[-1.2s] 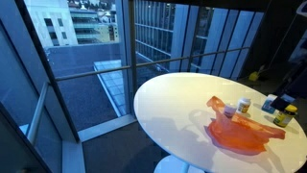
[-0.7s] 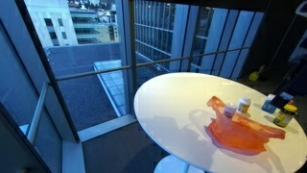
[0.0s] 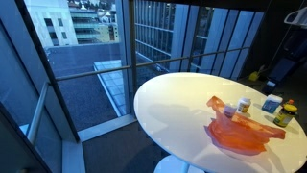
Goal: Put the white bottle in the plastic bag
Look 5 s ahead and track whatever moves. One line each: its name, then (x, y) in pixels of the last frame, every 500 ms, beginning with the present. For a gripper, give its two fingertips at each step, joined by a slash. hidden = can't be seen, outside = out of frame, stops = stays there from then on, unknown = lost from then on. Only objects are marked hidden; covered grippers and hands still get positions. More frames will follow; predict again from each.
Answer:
white bottle: (244, 105) (244, 105) (244, 105) (244, 105) (244, 105) (244, 105) (244, 105) (244, 105) (244, 105) (242, 104) (239, 99)
gripper: (276, 87)/(266, 93) (281, 89)/(267, 92) (289, 93)/(272, 94) (289, 95)/(272, 95) (289, 95)/(270, 95) (279, 94)/(261, 94) (269, 97)/(252, 97) (258, 97)/(242, 97) (254, 99)/(238, 100) (249, 102)/(239, 102) (246, 95)/(236, 96)

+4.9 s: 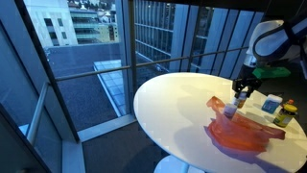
white bottle: (239, 100) (237, 89) (234, 85) (233, 91) (237, 103) (240, 112) (235, 117) (231, 121) stops
gripper: (246, 96)/(237, 97) (245, 86)/(235, 87) (242, 77)/(232, 79) (241, 82)/(231, 85) (246, 96)/(237, 99) (250, 104)/(241, 108) (243, 108)/(234, 111) (237, 113)/(228, 116) (238, 113)/(227, 118) (253, 106)/(238, 110) (270, 92)/(254, 96)

